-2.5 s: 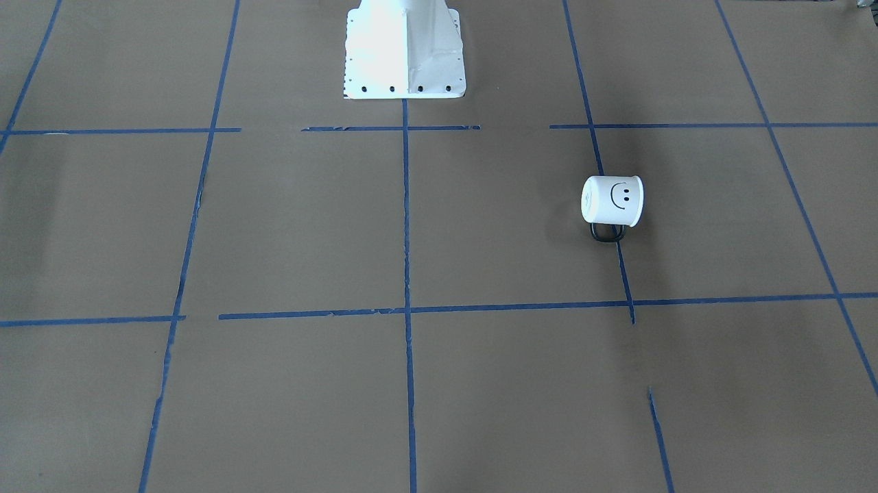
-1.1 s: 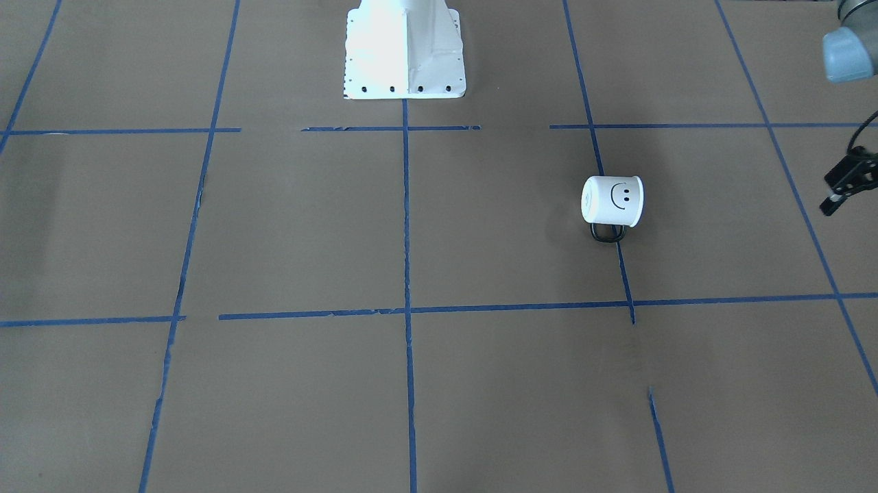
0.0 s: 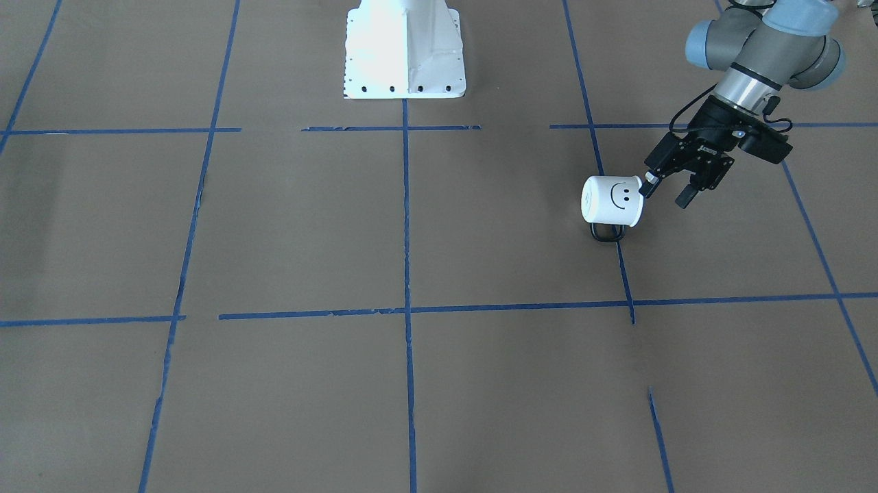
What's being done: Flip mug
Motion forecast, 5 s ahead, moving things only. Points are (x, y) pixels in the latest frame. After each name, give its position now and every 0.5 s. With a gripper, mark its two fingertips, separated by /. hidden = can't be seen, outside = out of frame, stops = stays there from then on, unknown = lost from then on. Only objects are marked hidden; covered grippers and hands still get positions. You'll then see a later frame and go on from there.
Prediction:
white smiley mug with black handle: (612, 204) (612, 204) (612, 204) (608, 201) (600, 199) (570, 209) (540, 219) (506, 223) (467, 219) (429, 215) (407, 212)
robot's left gripper: (680, 207)/(645, 198) (672, 210)/(646, 194) (644, 218)/(626, 198) (624, 210)/(607, 191) (597, 188)/(589, 178) (565, 190)/(564, 188) (545, 204)/(544, 203) (477, 231)/(475, 231) (410, 240)/(407, 241) (390, 218)/(385, 220) (422, 203)/(384, 211)

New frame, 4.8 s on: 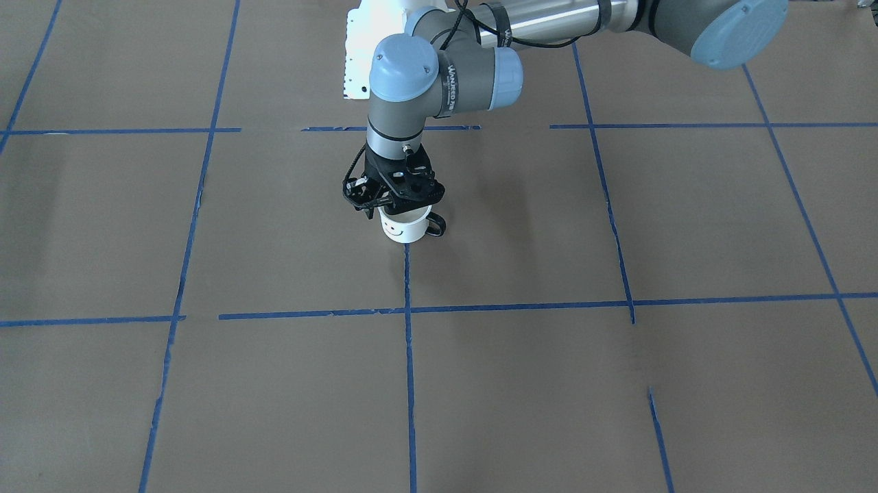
robot's left gripper: (393, 210)/(374, 215) (518, 199)/(467, 205) (756, 224)/(695, 217) outside outside outside stops

